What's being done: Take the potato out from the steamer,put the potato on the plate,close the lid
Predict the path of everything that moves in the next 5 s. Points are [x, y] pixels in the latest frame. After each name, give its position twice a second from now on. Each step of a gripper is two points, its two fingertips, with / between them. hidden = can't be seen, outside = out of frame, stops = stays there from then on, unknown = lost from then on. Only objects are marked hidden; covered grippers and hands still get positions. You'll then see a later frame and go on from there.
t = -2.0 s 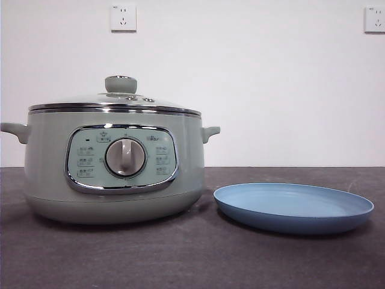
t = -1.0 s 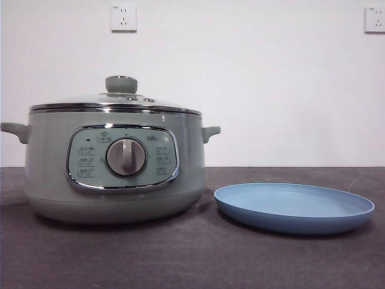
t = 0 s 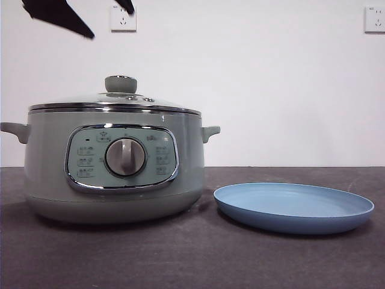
glass lid with knob: [116, 101] [116, 101] [116, 101] [115, 99] [115, 25] hidden hidden hidden hidden hidden hidden
left gripper: [93, 37]/[132, 13] [104, 71]/[142, 55] [107, 87]/[136, 81] [107, 90]/[134, 86] outside outside outside outside outside outside outside
right gripper: outside outside outside outside outside outside [142, 15]/[176, 39] [105, 126]/[150, 130] [116, 148]/[146, 149] outside [284, 61]/[319, 57]

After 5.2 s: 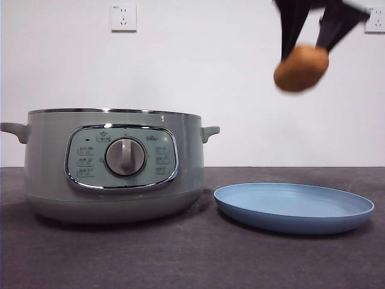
glass lid with knob: hidden hidden hidden hidden [120, 54] [121, 102] stops
orange-brown potato: [301, 69] [283, 162] [282, 193] stops
left gripper: outside outside outside outside outside [109, 93]/[140, 88] [98, 89]/[140, 79] [85, 6]/[128, 0] outside outside outside
right gripper: [284, 61]/[319, 57] [266, 154]/[299, 150] [263, 151]/[305, 156] [281, 59]/[330, 70] [310, 0]/[348, 7] outside outside outside outside outside outside

